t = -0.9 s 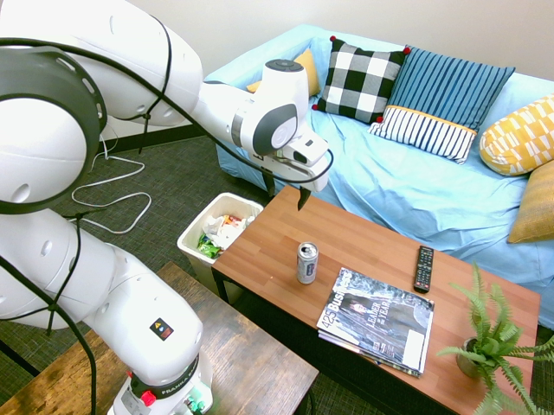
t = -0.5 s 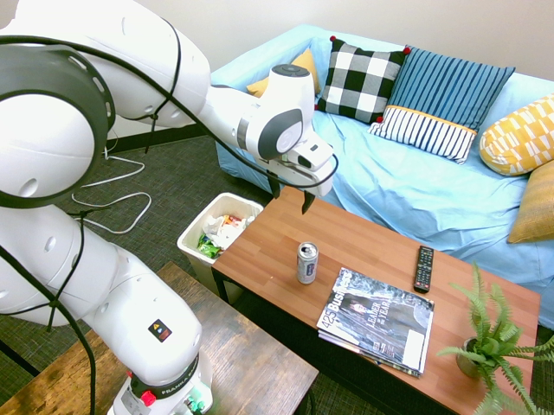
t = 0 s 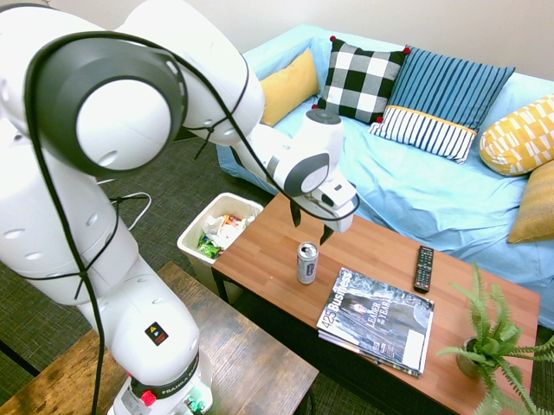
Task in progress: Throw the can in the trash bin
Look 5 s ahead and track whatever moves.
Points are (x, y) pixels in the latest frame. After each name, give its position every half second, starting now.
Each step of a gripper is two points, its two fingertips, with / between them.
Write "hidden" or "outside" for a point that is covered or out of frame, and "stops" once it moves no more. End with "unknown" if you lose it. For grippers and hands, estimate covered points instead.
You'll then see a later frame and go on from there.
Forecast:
silver drink can: (307, 263) (307, 263) (307, 263) (307, 263) (305, 260) (290, 239) (265, 207) (244, 182) (234, 189) (225, 196) (218, 201)
gripper: (322, 239)/(299, 222) (320, 261)/(299, 244) (318, 262)/(297, 244) (319, 264)/(298, 246) (314, 259)/(299, 247) (300, 221)/(286, 212) (270, 178)/(256, 172) (249, 174)/(235, 169) (230, 174)/(216, 170) (224, 190)/(210, 186) (222, 194)/(209, 190)

